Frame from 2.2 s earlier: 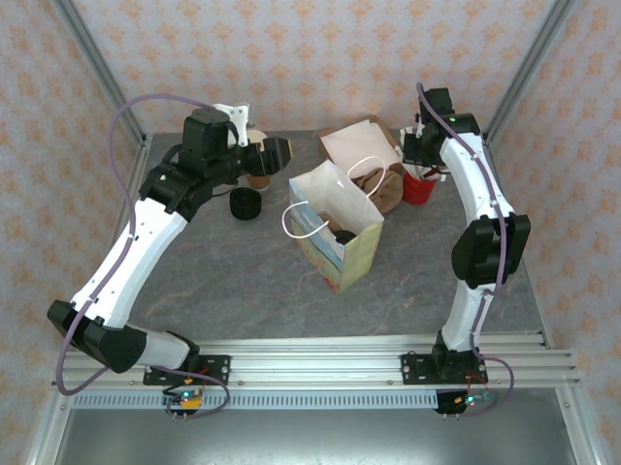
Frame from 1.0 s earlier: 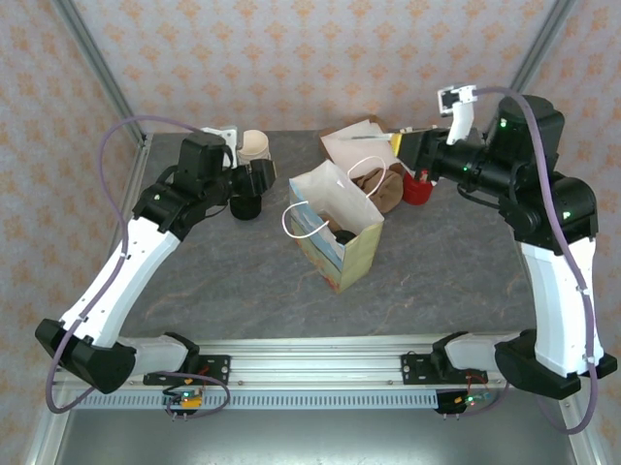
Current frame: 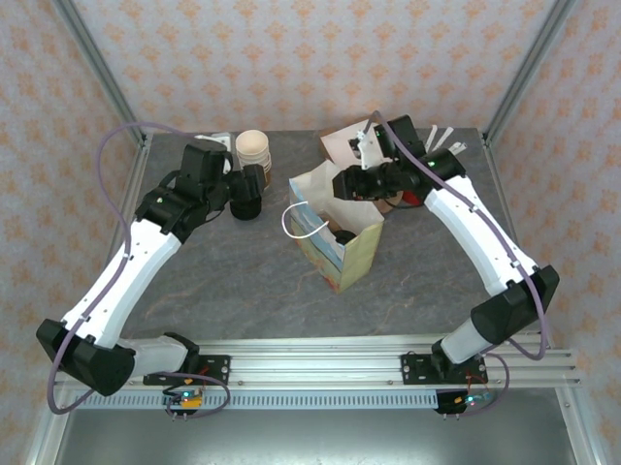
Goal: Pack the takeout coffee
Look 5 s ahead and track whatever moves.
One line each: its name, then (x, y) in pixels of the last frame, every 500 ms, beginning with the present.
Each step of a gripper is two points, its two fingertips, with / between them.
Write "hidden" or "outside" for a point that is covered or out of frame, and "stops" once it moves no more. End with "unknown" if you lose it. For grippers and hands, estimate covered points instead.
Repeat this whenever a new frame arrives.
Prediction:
printed paper bag with white handles: (336, 226) (336, 226) (336, 226) (336, 226) (333, 224) (323, 218) (309, 215) (304, 213) stops
robot's left gripper: (229, 176)/(258, 173) (258, 163)/(285, 166) (295, 163)/(318, 174) (303, 170)/(311, 175) (293, 174)/(296, 176) (275, 175)/(278, 177) (258, 178)/(261, 180) (253, 173)/(266, 181) (250, 161)/(268, 171) (245, 153)/(266, 162) (243, 153)/(263, 162)
robot's right gripper: (333, 191)/(343, 191) (394, 161)/(413, 162) (400, 181)/(420, 183) (400, 182)/(421, 185) (406, 181)/(427, 183) (403, 178)/(424, 181) (386, 167)/(406, 170) (361, 146)/(379, 148) (350, 147)/(367, 149) (344, 153)/(360, 154) (347, 154)/(357, 154)

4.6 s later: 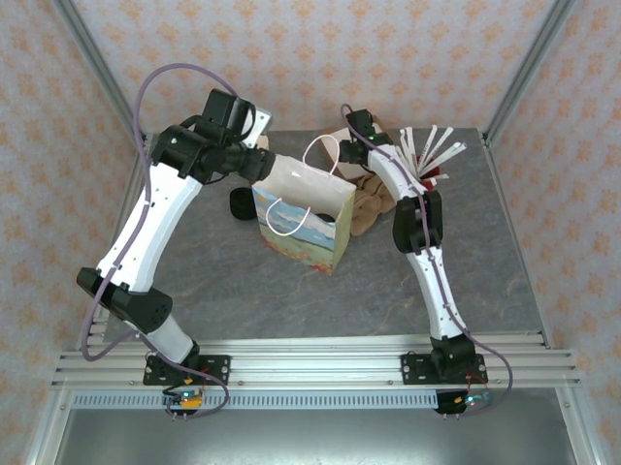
white paper napkin: (359, 149) (359, 149) (358, 148) (358, 141) (357, 119) (350, 90) (342, 98) (316, 140) (312, 153) (314, 159) (306, 171)
robot's left gripper: (245, 153)/(265, 162) (243, 153)/(263, 162) (240, 154)/(261, 164) (237, 156)/(258, 165) (237, 156)/(258, 164) (237, 157)/(259, 163) (229, 156)/(252, 160) (215, 161)/(238, 163) (209, 165)/(233, 167) stops
robot's right gripper: (344, 154)/(360, 155) (349, 154)/(356, 153) (354, 152)/(356, 152) (355, 124)/(356, 124) (360, 95)/(360, 95) (353, 70)/(354, 70) (355, 80)/(356, 80) (331, 108)/(332, 108) (315, 116)/(315, 116) (322, 119)/(323, 119) (312, 148)/(312, 148)

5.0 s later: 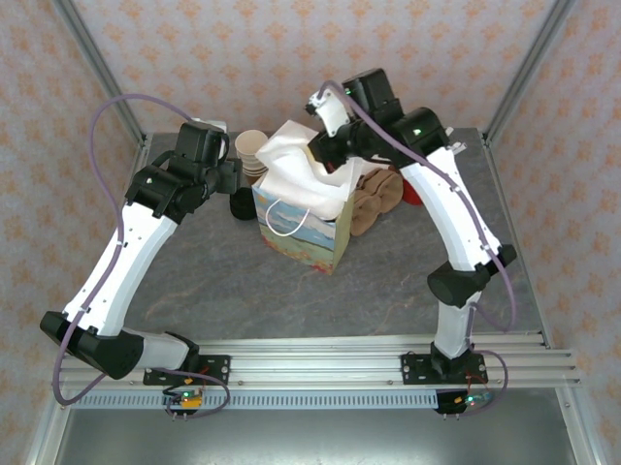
white paper napkin: (306, 171) (305, 180) (307, 180) (309, 180) (309, 180) (308, 181) (304, 187) stops
robot's left gripper: (208, 165)/(232, 167) (207, 165)/(231, 167) (205, 164)/(229, 166) (209, 168)/(233, 169) (212, 167)/(236, 169) (229, 178)/(251, 180) (240, 183)/(261, 186) (240, 183)/(261, 186) (239, 183)/(261, 185) (239, 182)/(261, 185) (234, 183)/(257, 186)
robot's right gripper: (311, 148)/(311, 148) (304, 176)/(306, 174) (307, 193)/(314, 187) (313, 178)/(324, 168) (338, 166)/(354, 158) (334, 172)/(335, 172) (323, 189)/(323, 189) (322, 191)/(324, 190) (320, 192)/(321, 192) (312, 203)/(315, 201) (319, 181)/(332, 173)

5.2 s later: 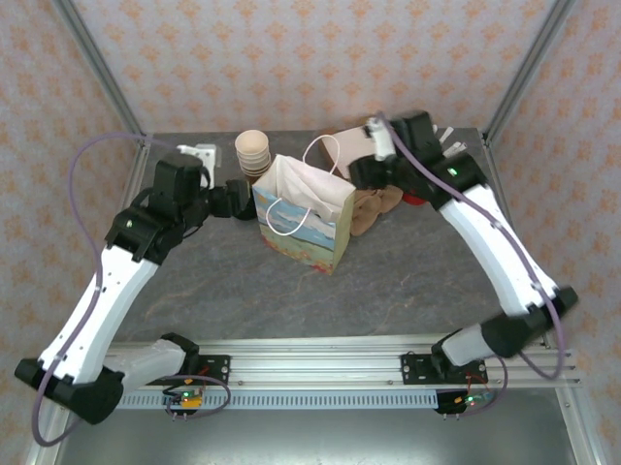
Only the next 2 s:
robot's left gripper: (213, 184)/(242, 185) (159, 222)/(198, 207) (167, 229)/(202, 220) (180, 225)/(214, 219) (180, 221)/(214, 215)
robot's right gripper: (353, 171)/(373, 163) (432, 216)/(469, 226) (428, 217)/(461, 227) (425, 214)/(458, 224) (425, 212)/(457, 222)

